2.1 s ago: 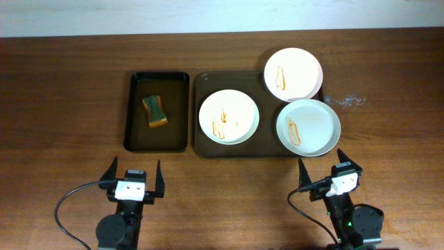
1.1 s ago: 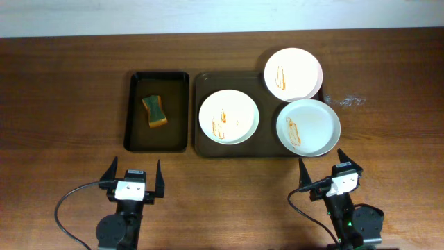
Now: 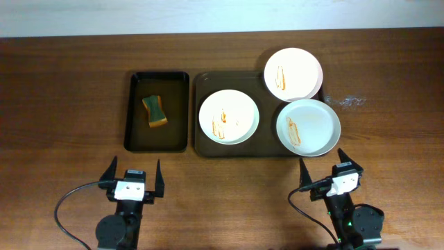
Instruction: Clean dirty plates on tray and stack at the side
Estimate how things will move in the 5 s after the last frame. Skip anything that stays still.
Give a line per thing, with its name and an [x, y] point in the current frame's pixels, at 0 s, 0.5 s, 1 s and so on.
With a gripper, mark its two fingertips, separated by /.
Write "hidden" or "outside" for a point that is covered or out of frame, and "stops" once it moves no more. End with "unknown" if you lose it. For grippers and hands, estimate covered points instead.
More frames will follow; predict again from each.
green and yellow sponge: [155, 111] [155, 111] [155, 111] [155, 111] [155, 111] [155, 111] [156, 110] [158, 104] [163, 103] [163, 104] [201, 110]
robot's left gripper: [119, 159]/[157, 161] [119, 137]/[160, 142] [169, 89]/[198, 94] [135, 110]/[167, 98] [134, 115]/[166, 104] [132, 115]/[162, 105] [150, 116]/[162, 110] [159, 104]/[159, 104] [165, 105]/[165, 105] [164, 105]/[164, 105] [202, 105]/[202, 105]
robot's right gripper: [302, 158]/[338, 150] [298, 155]/[334, 141] [284, 95]/[314, 88] [249, 106]/[269, 103] [255, 109]/[263, 109] [251, 116]/[252, 116] stops

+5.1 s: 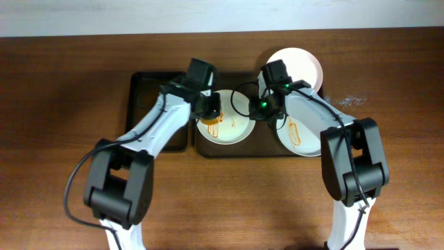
green and yellow sponge: [211, 111] [215, 113] [218, 115] [236, 122] [223, 119] [226, 114] [234, 119] [225, 121] [216, 111] [227, 112] [218, 105]
robot's left gripper: [210, 110]/[210, 110] [227, 118]/[227, 118] [221, 112]/[221, 112] [228, 124]/[228, 124] [214, 111]/[214, 111] [244, 123]/[244, 123] [215, 123]/[215, 123] [221, 103]/[221, 103] [245, 121]/[245, 121] [227, 127]/[227, 127] [211, 111]/[211, 111]

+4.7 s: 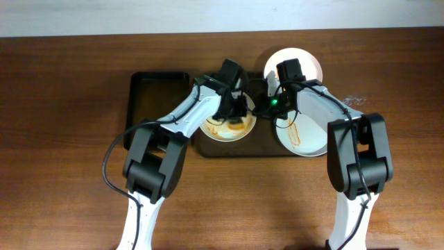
green and yellow sponge: [235, 116] [207, 97] [179, 79] [156, 63] [155, 62] [178, 76] [207, 93] [223, 120] [221, 116] stops
white plate: [227, 115] [232, 116] [237, 118] [242, 112] [245, 88] [242, 100] [230, 108] [225, 108] stops
robot's left gripper: [239, 119]/[239, 119] [235, 132]/[235, 132] [220, 100]/[220, 100] [155, 64]/[155, 64] [154, 60]/[154, 60] [186, 80]/[186, 80] [208, 95]/[208, 95] [216, 125]/[216, 125] [219, 117]/[219, 117] [214, 95]/[214, 95] [210, 118]/[210, 118]
robot's right gripper: [253, 114]/[253, 114] [253, 114]/[253, 114] [252, 116]/[252, 116] [279, 101]/[279, 101] [282, 82]/[282, 82] [275, 98]/[275, 98] [255, 116]/[255, 116] [251, 116]/[251, 116] stops

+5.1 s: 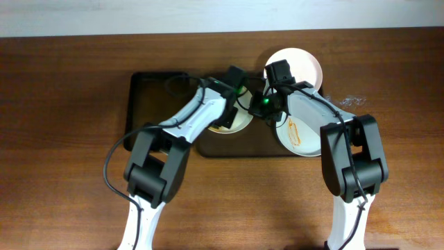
green and yellow sponge: [220, 118] [223, 118] [226, 118] [221, 102] [235, 111] [212, 95] [197, 78] [186, 63] [191, 70] [229, 87] [234, 114]
white plate: [225, 107] [225, 107] [225, 106] [225, 106] [225, 106] [225, 106] [237, 93] [253, 77] [254, 76] [243, 103] [243, 107]
robot's left gripper: [215, 121]/[215, 121] [215, 110]/[215, 110] [222, 113]/[222, 113] [227, 99]/[227, 99] [233, 122]/[233, 122] [208, 102]/[208, 102] [186, 59]/[186, 59] [184, 59]/[184, 59] [193, 70]/[193, 70] [232, 88]/[232, 88] [238, 116]/[238, 116]
robot's right gripper: [251, 112]/[251, 112] [251, 112]/[251, 112] [251, 112]/[251, 112] [251, 112]/[251, 112] [251, 112]/[251, 112] [251, 112]/[251, 112] [269, 112]/[269, 112] [287, 83]/[288, 83] [286, 83]/[286, 83] [271, 106]/[271, 106] [269, 104]/[270, 104]

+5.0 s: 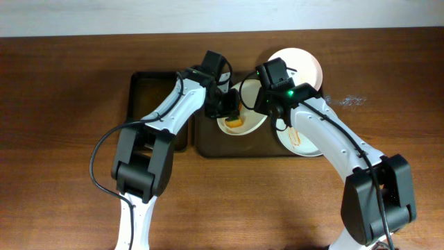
green and yellow sponge: [234, 114] [230, 126] [220, 122] [228, 133] [225, 133] [228, 131] [227, 122] [229, 120] [232, 118] [230, 116] [213, 111]
white plate: [243, 107] [244, 122] [239, 121] [234, 118] [233, 117] [232, 117] [232, 116] [232, 116] [233, 117] [233, 117] [230, 114]
robot's left gripper: [238, 116]/[238, 116] [233, 128]/[233, 128] [222, 123]/[222, 123] [230, 135]/[230, 135] [220, 137]/[220, 137] [214, 136]/[214, 136] [209, 122]/[209, 122] [219, 125]/[219, 125] [225, 142]/[225, 142] [222, 112]/[222, 112] [206, 106]/[206, 106]
robot's right gripper: [269, 104]/[270, 104] [269, 100]/[272, 101] [263, 119]/[272, 122] [259, 122]/[259, 122] [259, 122]/[259, 122] [258, 122]/[259, 122] [258, 122]/[259, 122] [258, 122]/[259, 122] [259, 122]/[259, 122] [259, 122]/[259, 122] [257, 119]/[257, 119]

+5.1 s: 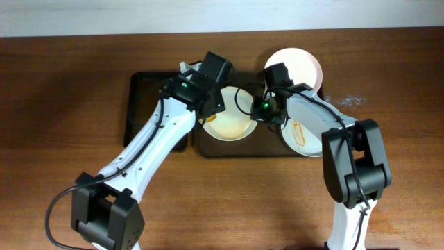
green and yellow sponge: [210, 110] [178, 83] [181, 85] [193, 85] [210, 90] [211, 90] [211, 90] [211, 92] [210, 94] [206, 96] [205, 97]
white plate: [229, 113] [253, 99] [261, 86] [288, 72] [377, 91] [368, 104] [365, 106] stops
pale blue plate: [313, 128] [313, 128] [313, 128] [313, 128] [313, 128] [313, 128] [313, 128] [278, 126] [234, 123] [228, 127] [225, 128]
robot's left gripper: [203, 106]/[203, 106] [177, 84]/[177, 84] [181, 86]/[181, 86] [194, 86]/[194, 86] [212, 91]/[212, 91] [212, 91]/[212, 91] [212, 92]/[212, 92] [212, 92]/[212, 92] [211, 95]/[211, 95] [207, 97]/[207, 97] [209, 100]/[209, 100]
robot's right gripper: [256, 117]/[256, 117] [285, 93]/[285, 93] [281, 85]/[282, 85] [303, 78]/[303, 78] [414, 103]/[414, 104] [386, 119]/[392, 125] [339, 128]/[350, 133] [322, 135]/[322, 136] [262, 129]/[264, 129] [254, 118]/[267, 119] [255, 126]/[255, 126]

